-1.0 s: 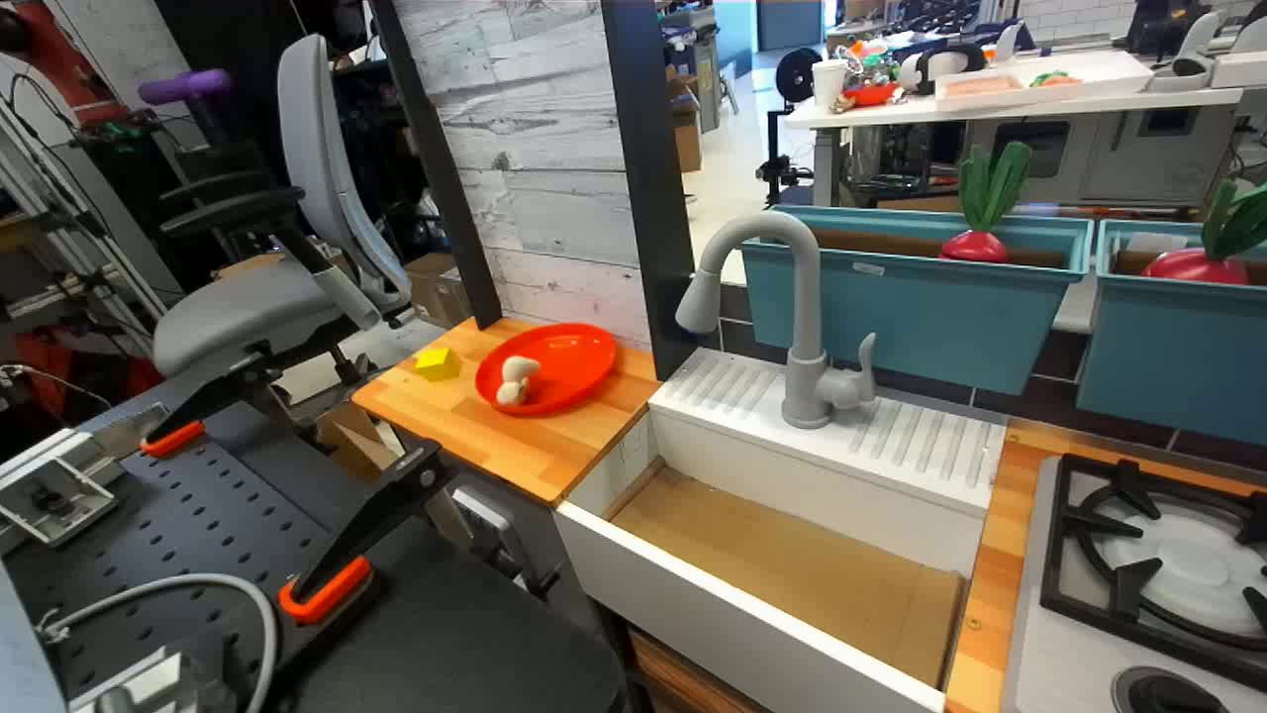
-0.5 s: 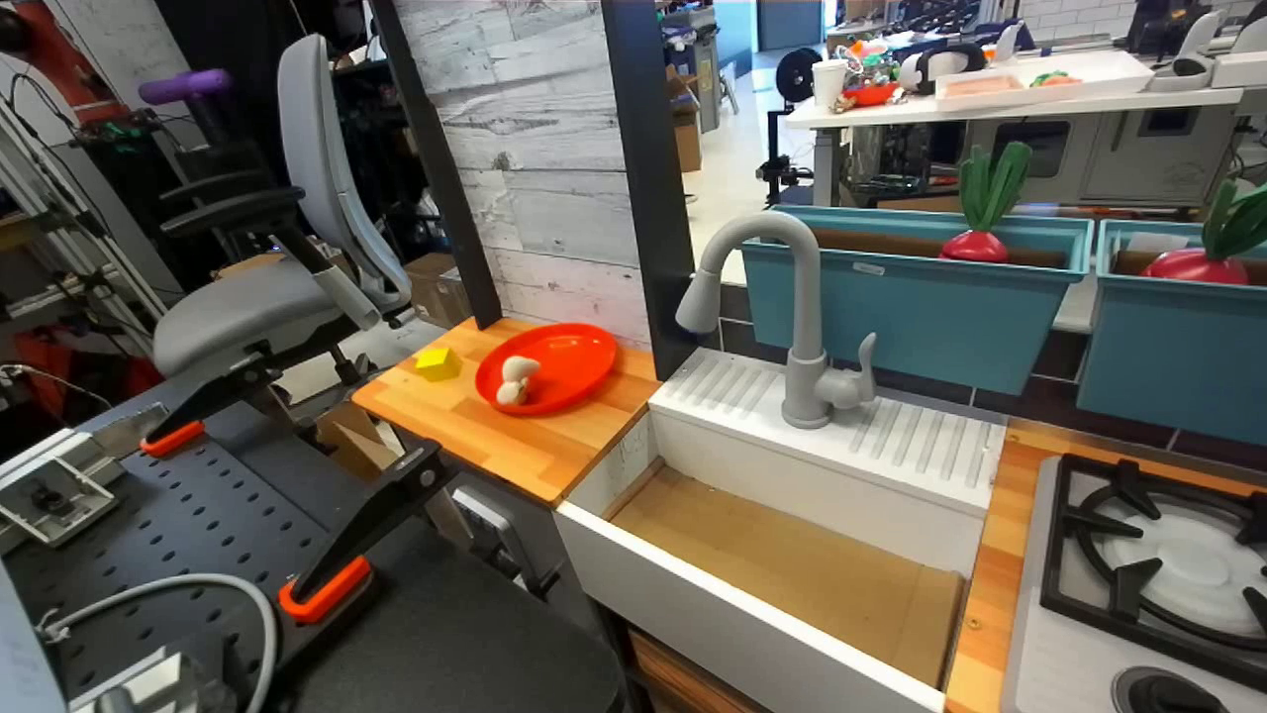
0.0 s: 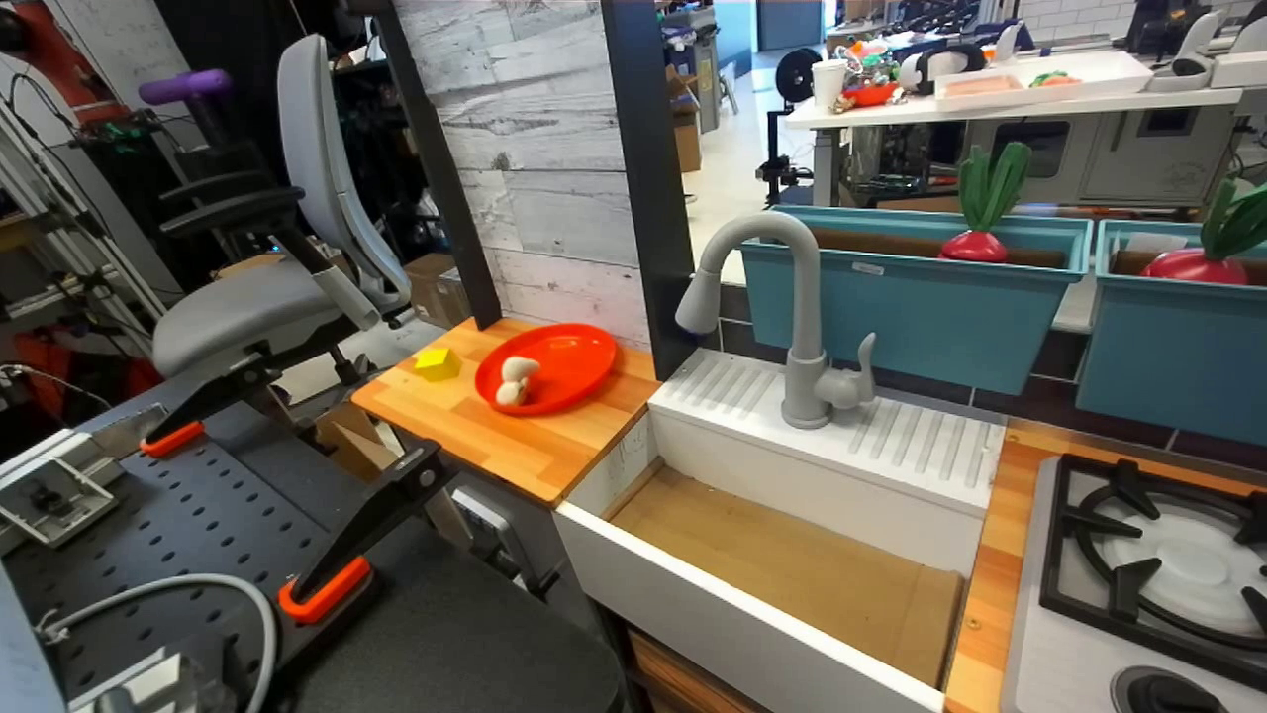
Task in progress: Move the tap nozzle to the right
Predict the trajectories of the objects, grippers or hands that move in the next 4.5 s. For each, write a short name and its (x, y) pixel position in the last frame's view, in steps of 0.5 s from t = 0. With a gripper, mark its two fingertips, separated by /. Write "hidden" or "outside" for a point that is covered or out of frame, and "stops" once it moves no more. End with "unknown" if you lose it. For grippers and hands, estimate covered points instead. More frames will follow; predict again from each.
grey curved tap nozzle: (758, 271) (758, 271) (758, 271) (758, 271) (759, 271) (763, 276) (772, 288) (783, 295) stops
gripper: outside/(372, 6) (618, 167)/(557, 157) (708, 246)/(660, 206) (724, 273)/(683, 230) (731, 284)/(709, 260) (731, 282)/(718, 271) (763, 302)/(740, 294) (794, 303)/(760, 300) (881, 284)/(764, 288) (856, 162)/(713, 193)

